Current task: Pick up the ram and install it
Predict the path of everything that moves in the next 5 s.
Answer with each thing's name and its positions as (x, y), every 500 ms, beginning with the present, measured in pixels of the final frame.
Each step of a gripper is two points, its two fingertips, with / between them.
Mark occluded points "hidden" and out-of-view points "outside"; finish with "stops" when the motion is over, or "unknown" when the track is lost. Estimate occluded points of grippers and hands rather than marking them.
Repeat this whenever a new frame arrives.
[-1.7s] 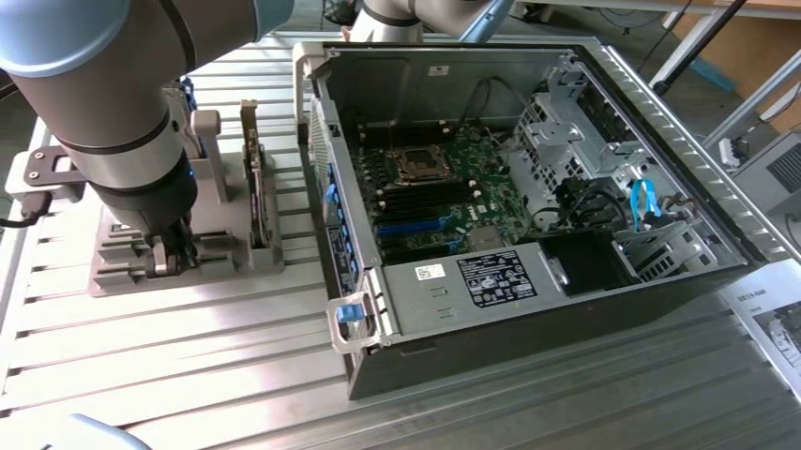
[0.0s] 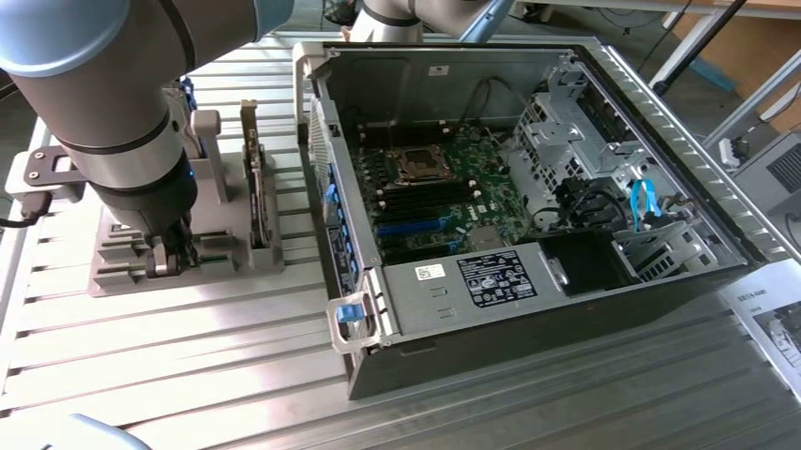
green RAM stick: (164, 266) (162, 263) (160, 259) (157, 256) (155, 252) (153, 248) (150, 244) (148, 240) (144, 235) (140, 228) (135, 220)
black robot gripper: (183, 265)/(183, 260) (181, 261)/(181, 256) (179, 258)/(179, 252) (177, 254)/(177, 249) (175, 250)/(175, 245) (173, 246)/(173, 241) (171, 242)/(171, 237) (169, 238)/(169, 233) (167, 231)/(167, 226) (164, 224)/(164, 219) (160, 216)/(160, 211)

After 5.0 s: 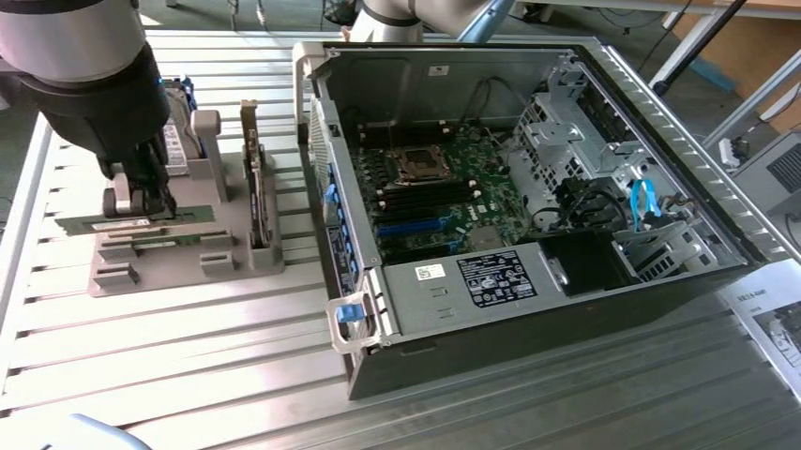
green RAM stick: (135, 220) (131, 214) (128, 208) (124, 202) (121, 196) (116, 188) (110, 180) (105, 172) (100, 165) (96, 158) (93, 152)
black robot gripper: (160, 216)/(160, 211) (157, 210)/(157, 204) (154, 204)/(154, 198) (151, 198)/(151, 192) (148, 192)/(148, 186) (145, 184)/(145, 178) (141, 176)/(141, 169) (138, 167)/(138, 161) (134, 160)/(134, 153) (130, 152)/(130, 145) (127, 146)/(127, 139)

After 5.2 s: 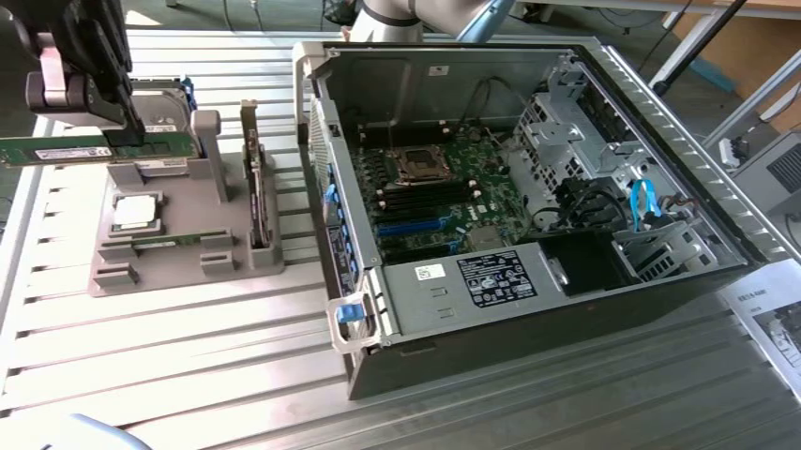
green RAM stick: (91, 150) (91, 150) (91, 150) (97, 149) (106, 148) (121, 147) (137, 146) (154, 145) (172, 144) (193, 142) (215, 141)
black robot gripper: (125, 144)/(125, 136) (125, 144)/(125, 136) (125, 144)/(125, 136) (132, 143)/(132, 136) (141, 143)/(141, 135) (156, 142)/(156, 134) (171, 141)/(171, 133) (187, 140)/(187, 132) (205, 139)/(205, 131) (227, 137)/(227, 130) (248, 136)/(248, 129)

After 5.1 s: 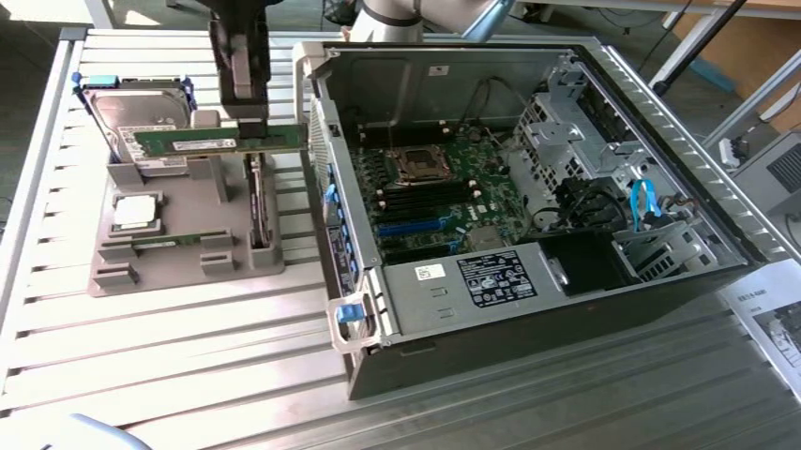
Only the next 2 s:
green RAM stick: (219, 141) (247, 139) (272, 138) (291, 137) (303, 136)
black robot gripper: (253, 136)/(253, 129) (280, 134)/(280, 127) (303, 132)/(303, 126) (322, 132)/(322, 125) (333, 131)/(333, 125)

